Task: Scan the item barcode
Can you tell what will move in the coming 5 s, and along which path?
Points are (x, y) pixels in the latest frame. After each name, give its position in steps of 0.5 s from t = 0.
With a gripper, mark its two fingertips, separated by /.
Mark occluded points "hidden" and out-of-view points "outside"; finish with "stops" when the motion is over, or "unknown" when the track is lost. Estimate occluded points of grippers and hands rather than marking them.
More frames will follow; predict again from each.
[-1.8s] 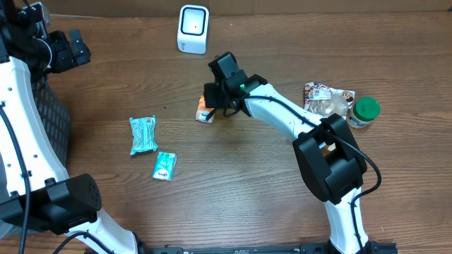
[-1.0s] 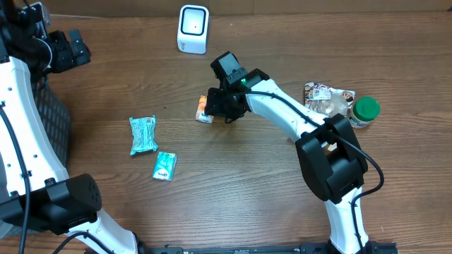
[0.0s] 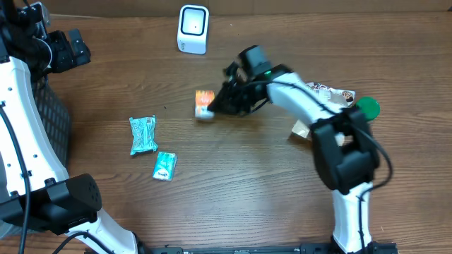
orange tissue pack: (205, 104) (214, 83) (223, 61) (217, 58) hidden hidden hidden (204, 15) (220, 10) (263, 54) (289, 90)
robot's right gripper: (211, 110)/(211, 110) (229, 77)/(229, 77) (234, 72)/(234, 72) (217, 74)/(217, 74) (231, 10)/(231, 10) (211, 2)/(211, 2) (207, 17)/(207, 17) (203, 19)/(203, 19) (206, 16)/(206, 16) (287, 70)/(287, 70) (296, 95)/(313, 97)

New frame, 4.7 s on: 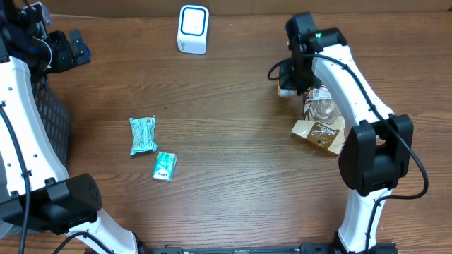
orange tissue pack: (287, 84) (290, 93) (293, 103) (294, 107) stops
small teal tissue pack: (165, 166) (165, 166) (165, 166) (165, 166) (166, 166) (187, 152) (202, 143) (202, 147) (199, 141) (195, 134) (196, 134)
robot's right gripper: (292, 88)/(292, 88) (292, 95)/(308, 97) (211, 111)/(225, 111) (170, 153)/(183, 151) (173, 162)/(173, 162) (202, 138)/(202, 138) (210, 139)/(220, 138) (204, 151)/(213, 150) (195, 133)/(206, 130) (202, 128)/(212, 128) (201, 142)/(207, 142)

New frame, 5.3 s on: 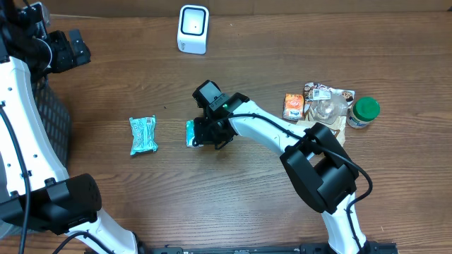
small teal tissue pack: (196, 133) (199, 104) (210, 81) (221, 64) (212, 82) (211, 20) (199, 21) (192, 20) (191, 27) (211, 37) (246, 98)
robot's right gripper: (202, 141)/(202, 141) (201, 128)/(201, 128) (218, 92)/(218, 92) (232, 76)/(232, 76) (214, 103)/(215, 103) (214, 13)/(214, 13) (204, 10)/(204, 10) (201, 23)/(201, 23) (200, 33)/(200, 33) (227, 55)/(227, 55) (257, 109)/(258, 108)

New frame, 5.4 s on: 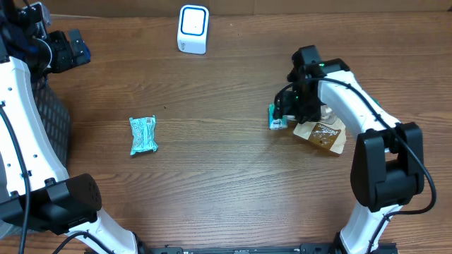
teal wipes pouch: (143, 135) (143, 135) (143, 135) (143, 135) (138, 136) (135, 138) (135, 139) (148, 141) (198, 121) (208, 117) (208, 117)
robot's right gripper: (275, 117)/(298, 119) (260, 98)/(291, 98) (173, 110)/(197, 98) (150, 140)/(169, 129) (140, 142)/(157, 132) (137, 115)/(143, 111) (137, 136)/(137, 136) (157, 140)/(157, 140) (209, 110)/(209, 110) (229, 105)/(241, 102) (235, 119)/(241, 118)

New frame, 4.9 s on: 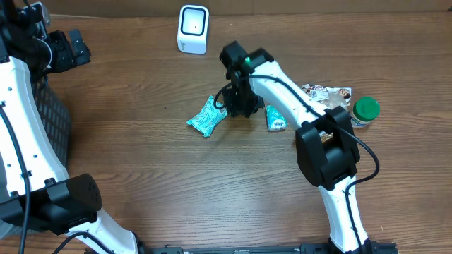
teal wipes pouch: (208, 117) (206, 116) (202, 117) (202, 117) (202, 117) (202, 118) (203, 118) (211, 109) (210, 95) (206, 96) (198, 109)
robot's right gripper: (234, 116)/(241, 115) (226, 107)/(231, 106) (212, 105)/(218, 103) (216, 107)/(228, 104) (213, 122)/(224, 120) (211, 123)/(211, 123) (213, 126)/(213, 126) (222, 112)/(222, 112) (227, 95)/(227, 95) (218, 106)/(218, 106) (216, 106)/(217, 106)

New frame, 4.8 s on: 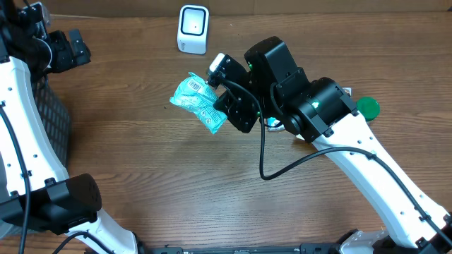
teal wipes pouch: (199, 102) (196, 120) (201, 129) (201, 129) (201, 129) (203, 125) (209, 114) (212, 82) (214, 36) (214, 7) (208, 13)
robot's right gripper: (218, 105)/(218, 105) (211, 119)/(211, 118) (207, 128)/(208, 119) (217, 106)/(230, 101) (217, 124)/(233, 126) (212, 131)/(215, 131) (224, 118)/(224, 118) (230, 105)/(230, 105) (241, 75)/(242, 75) (220, 7)/(220, 7) (213, 14)/(213, 14)

